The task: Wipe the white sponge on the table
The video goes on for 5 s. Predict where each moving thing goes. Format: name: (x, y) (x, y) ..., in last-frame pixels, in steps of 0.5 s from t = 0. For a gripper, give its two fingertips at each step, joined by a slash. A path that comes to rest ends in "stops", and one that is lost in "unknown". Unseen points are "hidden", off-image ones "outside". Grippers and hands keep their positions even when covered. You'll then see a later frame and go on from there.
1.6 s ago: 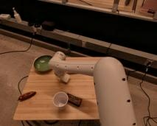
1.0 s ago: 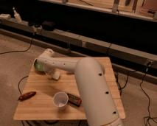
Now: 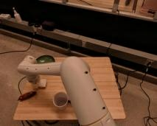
white sponge: (40, 84) (45, 86) (50, 88) (55, 91) (61, 87) (65, 82) (64, 77) (58, 75) (50, 75) (44, 79) (40, 83)
robot's right gripper: (40, 83)/(39, 88) (42, 88)/(40, 94) (48, 89)/(46, 94) (54, 90)/(52, 96) (61, 86)/(58, 90) (65, 80)/(62, 84) (64, 75)/(61, 79) (57, 73)/(54, 77) (50, 74)/(47, 78) (42, 78)/(40, 83) (39, 83)/(37, 88)

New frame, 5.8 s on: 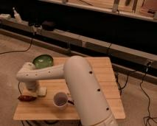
white sponge: (40, 92) (44, 95) (53, 96) (61, 94) (65, 87) (67, 80) (63, 76) (55, 74) (48, 76) (41, 79) (44, 86)
robot's right gripper: (40, 91)/(38, 97) (42, 95)/(40, 100) (51, 95)/(49, 101) (60, 93)/(57, 98) (65, 85)/(62, 90) (67, 78)/(64, 82) (63, 74)/(60, 78) (55, 72)/(52, 77) (46, 76)/(44, 81) (41, 79)/(39, 84) (43, 86)/(42, 91)

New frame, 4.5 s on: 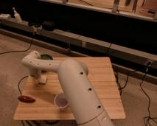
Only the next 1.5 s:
white sponge: (41, 79) (44, 86) (44, 89) (43, 91)
robot's right gripper: (41, 79)/(39, 84) (43, 86)/(42, 91) (43, 90)/(41, 95) (42, 91)/(41, 97)

